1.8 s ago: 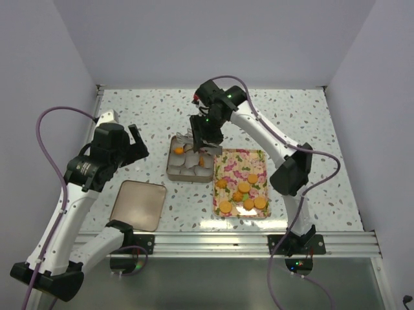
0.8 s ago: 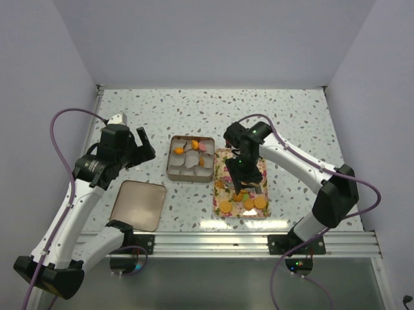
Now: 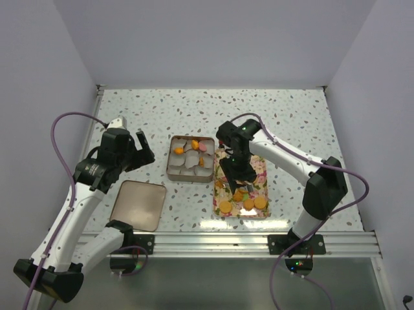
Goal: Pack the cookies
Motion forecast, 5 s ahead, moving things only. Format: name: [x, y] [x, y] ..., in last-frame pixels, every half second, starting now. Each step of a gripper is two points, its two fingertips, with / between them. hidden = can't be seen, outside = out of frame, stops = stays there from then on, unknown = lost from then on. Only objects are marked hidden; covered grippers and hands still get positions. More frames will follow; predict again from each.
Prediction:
square cookie tin with paper cups: [191, 159] [191, 159] [191, 159] [191, 159] [191, 159] [191, 159] [189, 158] [181, 156] stops
metal tongs: [235, 183] [234, 183] [234, 184] [234, 186] [233, 183] [233, 183] [230, 175] [216, 152] [205, 155] [196, 157] [196, 156]
orange swirl cookie: [221, 184] [221, 184] [221, 184] [221, 184] [221, 182] [221, 180] [217, 171] [203, 143] [193, 149] [185, 154] [182, 155]
orange swirl cookie: [179, 150] [179, 150] [179, 150] [179, 150] [179, 150] [179, 150] [177, 150] [171, 146] stops
robot's right gripper: [234, 192]/[245, 189] [231, 190]/[242, 186] [231, 193]/[243, 190] [232, 195]/[243, 192] [229, 195]/[240, 191] [231, 195]/[243, 191] [232, 196]/[241, 192] [210, 157]/[218, 154] [192, 160]/[199, 157] [193, 168]/[202, 165] [192, 165]/[203, 161]

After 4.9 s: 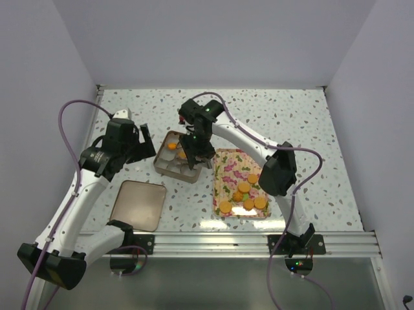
metal tongs: [195, 158] [212, 163] [240, 188] [246, 205] [240, 208] [228, 194] [199, 171] [180, 156] [181, 158] [181, 158] [182, 155]
round orange cookie: [225, 207] [225, 207] [225, 207] [225, 206] [224, 204] [212, 185] [184, 159] [166, 146] [169, 150] stops
robot's right gripper: [192, 168]/[203, 164] [205, 166]/[217, 162] [242, 206]/[254, 202] [241, 216]/[253, 212] [236, 221]/[248, 216] [237, 219]/[245, 216] [188, 168]/[197, 165] [177, 167]/[185, 164] [178, 166]/[186, 164] [175, 166]/[183, 164] [178, 160]/[188, 158]

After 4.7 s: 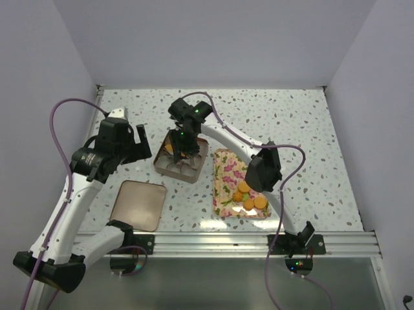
metal tongs: [182, 157] [183, 153] [190, 151] [236, 164] [255, 191] [254, 196] [254, 199] [228, 170] [185, 156] [177, 160] [171, 164]
round orange cookie: [244, 187] [244, 187] [244, 187] [244, 187] [244, 187] [244, 187] [244, 186] [216, 159] [173, 144] [165, 151] [159, 157]
robot's left gripper: [125, 154]/[149, 149] [126, 154]/[149, 149] [122, 153]/[147, 147] [128, 156]/[152, 150] [136, 158]/[158, 151] [136, 158]/[159, 152] [136, 158]/[159, 152] [135, 158]/[158, 152] [128, 160]/[152, 154] [123, 165]/[148, 158] [121, 164]/[146, 157]
robot's right gripper: [177, 162]/[186, 160] [177, 160]/[188, 158] [179, 155]/[190, 154] [237, 172]/[249, 172] [250, 197]/[264, 197] [246, 200]/[260, 200] [246, 203]/[256, 204] [224, 174]/[233, 174] [178, 163]/[187, 162] [167, 170]/[175, 169] [166, 171]/[175, 171]

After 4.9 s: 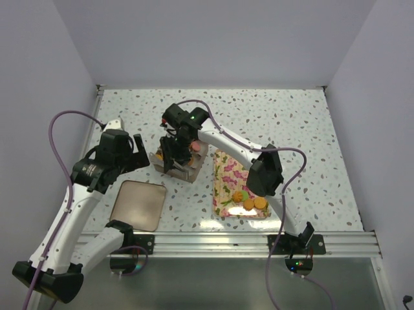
square cookie tin with paper cups: [180, 156] [180, 156] [180, 156] [180, 156] [180, 156] [180, 156] [180, 156] [182, 156] [188, 155] [191, 155] [193, 155]
metal tongs: [171, 164] [172, 163] [174, 161] [193, 154] [235, 169] [258, 180] [259, 177] [259, 176] [259, 179] [260, 182] [262, 186]
orange swirl cookie: hidden hidden hidden [182, 156] [182, 156] [182, 156] [182, 156] [183, 156] [188, 156] [192, 156] [193, 156]
round orange cookie: hidden hidden hidden [169, 149] [169, 149] [169, 149] [169, 149] [171, 149] [176, 150] [178, 151] [179, 151]
round orange cookie: [159, 156] [160, 159] [161, 162] [162, 163] [162, 163] [162, 163] [162, 163] [164, 164] [170, 166] [175, 166] [177, 167]
orange swirl cookie: hidden hidden hidden [175, 141] [175, 141] [175, 141] [175, 141] [176, 141] [180, 142] stops
robot's left gripper: [121, 164]/[146, 158] [122, 163]/[147, 157] [122, 163]/[147, 157] [122, 163]/[147, 156] [130, 158]/[154, 153] [136, 158]/[159, 154] [144, 153]/[164, 150] [154, 165]/[172, 160] [162, 167]/[180, 162] [168, 165]/[186, 160] [166, 157]/[184, 151]
robot's right gripper: [166, 172]/[174, 171] [166, 169]/[177, 169] [168, 168]/[178, 167] [181, 158]/[192, 157] [239, 173]/[252, 172] [252, 185]/[266, 185] [254, 183]/[268, 183] [256, 181]/[270, 182] [253, 183]/[266, 184] [253, 189]/[266, 190] [257, 192]/[270, 193]

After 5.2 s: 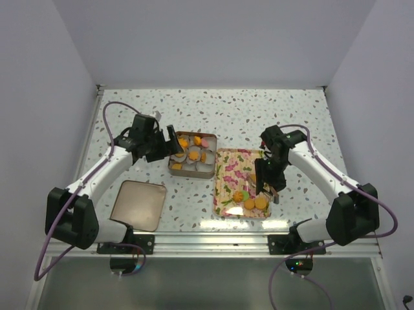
metal tongs: [264, 188] [264, 182] [241, 157] [220, 163] [217, 167] [221, 168] [247, 186] [252, 201] [252, 203] [251, 204] [240, 186]
round orange cookie: [253, 178] [254, 178] [227, 150] [207, 155] [206, 164] [204, 170] stops
orange swirl cookie: [237, 196] [237, 196] [237, 196] [237, 196] [237, 196] [237, 196] [237, 196] [237, 196] [237, 196] [238, 194] [230, 193]
robot's left gripper: [164, 157]/[183, 151] [160, 157]/[180, 152] [157, 153]/[177, 147] [152, 153]/[172, 148] [150, 153]/[170, 148] [149, 153]/[170, 148] [149, 153]/[170, 148] [147, 155]/[168, 150] [146, 160]/[167, 155] stops
robot's right gripper: [258, 193]/[269, 194] [257, 188]/[267, 189] [236, 163]/[244, 163] [215, 170]/[223, 169] [213, 175]/[224, 174] [214, 169]/[226, 168] [244, 197]/[257, 196] [248, 208]/[260, 206] [245, 212]/[257, 210] [246, 212]/[253, 211] [235, 190]/[240, 190]

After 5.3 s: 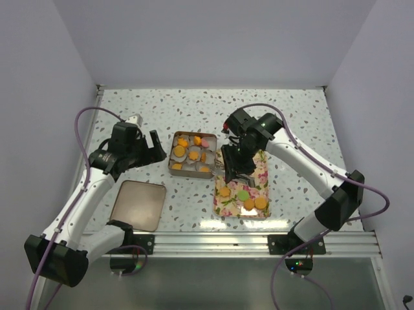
metal tongs: [233, 173] [238, 184] [240, 192] [238, 191] [236, 186] [217, 166] [205, 166] [206, 169] [228, 150] [262, 141] [277, 154]
orange swirl cookie: [224, 192] [225, 190] [225, 189] [225, 186] [224, 181] [204, 160] [193, 160] [192, 164] stops
robot's right gripper: [227, 182]/[236, 181] [236, 200]/[247, 198] [235, 201]/[246, 199] [234, 203]/[246, 201] [235, 198]/[243, 196] [211, 163]/[219, 161] [205, 176]/[212, 174] [205, 180]/[215, 177] [212, 155]/[222, 154] [259, 143]/[268, 146] [270, 164]/[278, 168]

